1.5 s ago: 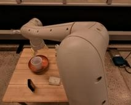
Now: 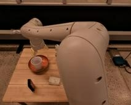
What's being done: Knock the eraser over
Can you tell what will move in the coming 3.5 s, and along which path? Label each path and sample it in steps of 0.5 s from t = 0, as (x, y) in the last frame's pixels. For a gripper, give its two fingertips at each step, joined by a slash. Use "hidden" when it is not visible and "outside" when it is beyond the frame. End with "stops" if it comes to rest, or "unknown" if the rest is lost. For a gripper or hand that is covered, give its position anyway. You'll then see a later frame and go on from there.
black eraser with orange label: (31, 85) (31, 85) (31, 85) (31, 85) (31, 85) (31, 85) (29, 86) (23, 90)
robot's right gripper: (34, 58)/(47, 49) (35, 58)/(47, 50) (31, 67)/(44, 56) (33, 76)/(46, 66) (37, 81)/(49, 71) (33, 84)/(46, 73) (30, 84)/(42, 73) (28, 83)/(41, 73)

